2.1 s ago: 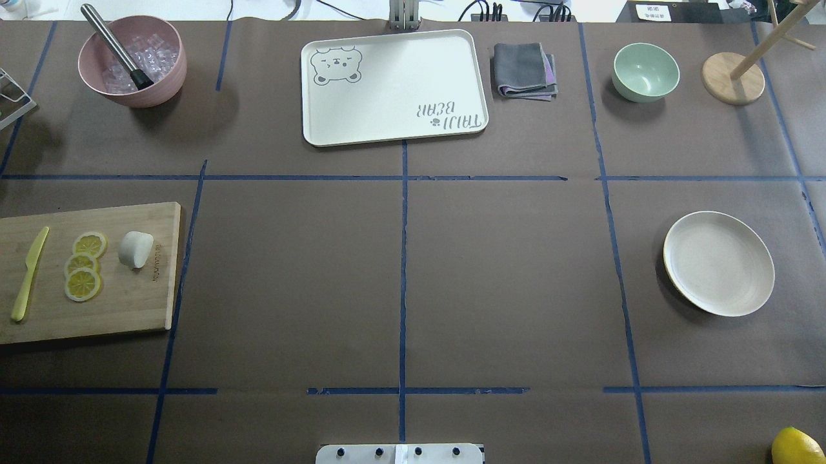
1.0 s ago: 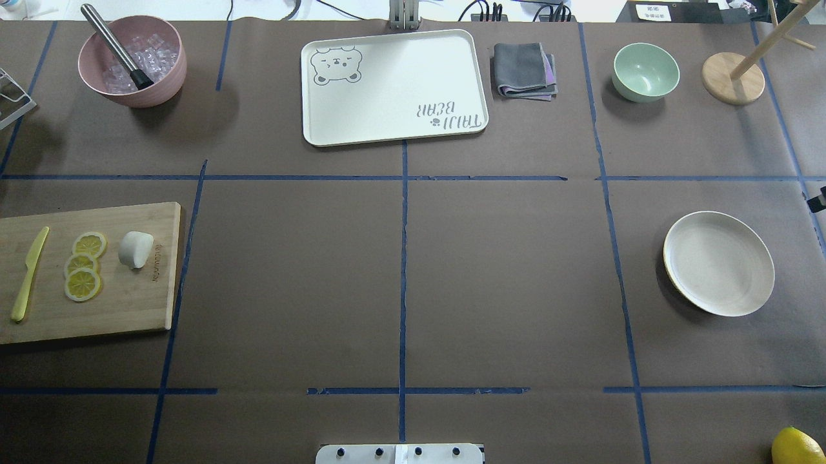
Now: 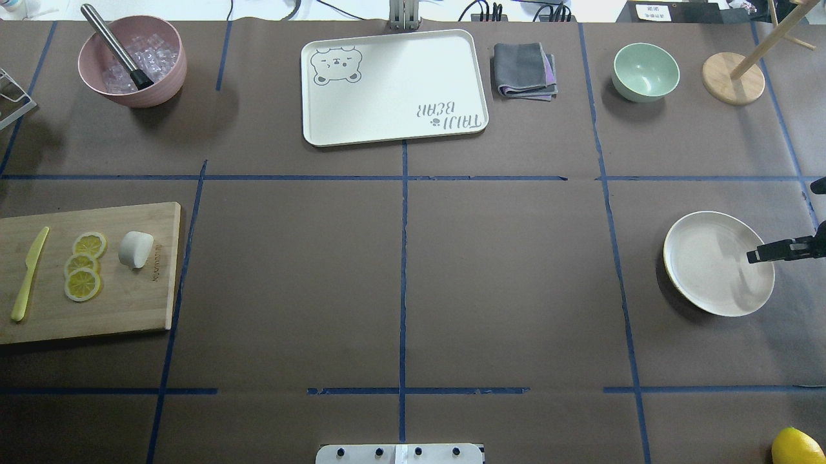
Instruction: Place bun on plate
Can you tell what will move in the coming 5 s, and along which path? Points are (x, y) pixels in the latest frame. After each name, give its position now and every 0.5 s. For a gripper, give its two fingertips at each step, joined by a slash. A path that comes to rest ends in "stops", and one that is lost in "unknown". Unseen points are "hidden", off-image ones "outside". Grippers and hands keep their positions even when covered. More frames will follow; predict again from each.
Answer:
round white plate: (719, 263) (715, 264) (676, 251) (593, 213) (471, 205) (407, 242) (398, 261) stops
robot's right gripper: (746, 258)/(781, 255) (757, 264)/(764, 263) (727, 245)/(728, 244) (639, 202)/(641, 202) (521, 201)/(523, 201) (456, 246)/(458, 246) (447, 264)/(449, 264) (448, 246)/(478, 250) (541, 178)/(591, 177) (726, 175)/(776, 158) outside

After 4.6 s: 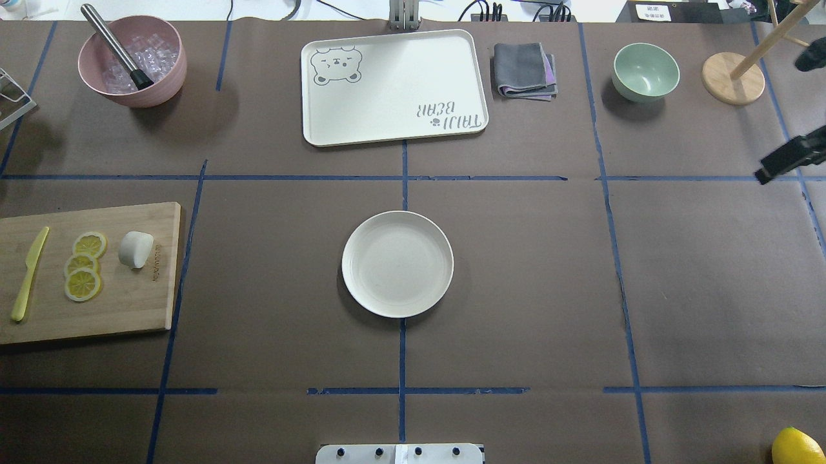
white bun: (136, 249) (136, 249) (136, 249) (136, 249) (136, 249) (136, 249) (150, 242) (169, 233) (188, 223) (319, 230) (401, 263)
robot's left gripper: outside outside outside outside (63, 216)/(110, 227) (109, 248)/(155, 257) (127, 245)/(165, 253) (141, 246)/(157, 250) (185, 222)/(197, 223) (312, 222)/(326, 222) (392, 261)/(409, 260)
robot's right gripper: (756, 180)/(806, 162) outside outside outside stops

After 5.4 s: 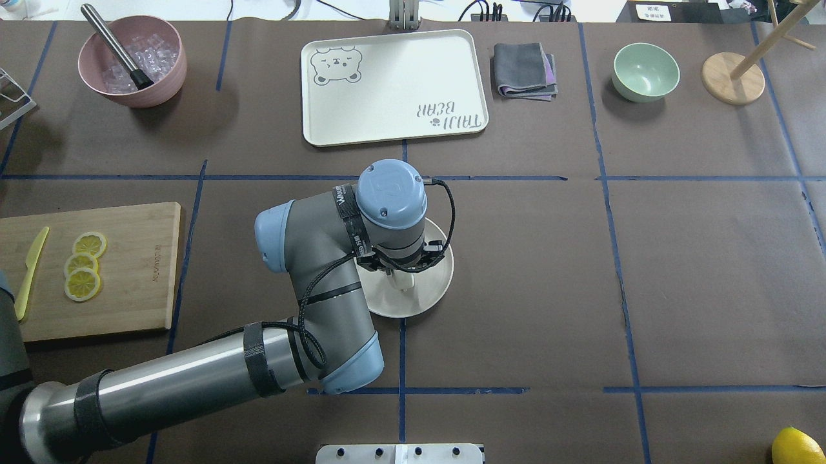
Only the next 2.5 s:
robot's left gripper: (390, 269)/(414, 267) (361, 235)/(410, 236) (200, 166)/(250, 180) outside/(17, 122) outside outside

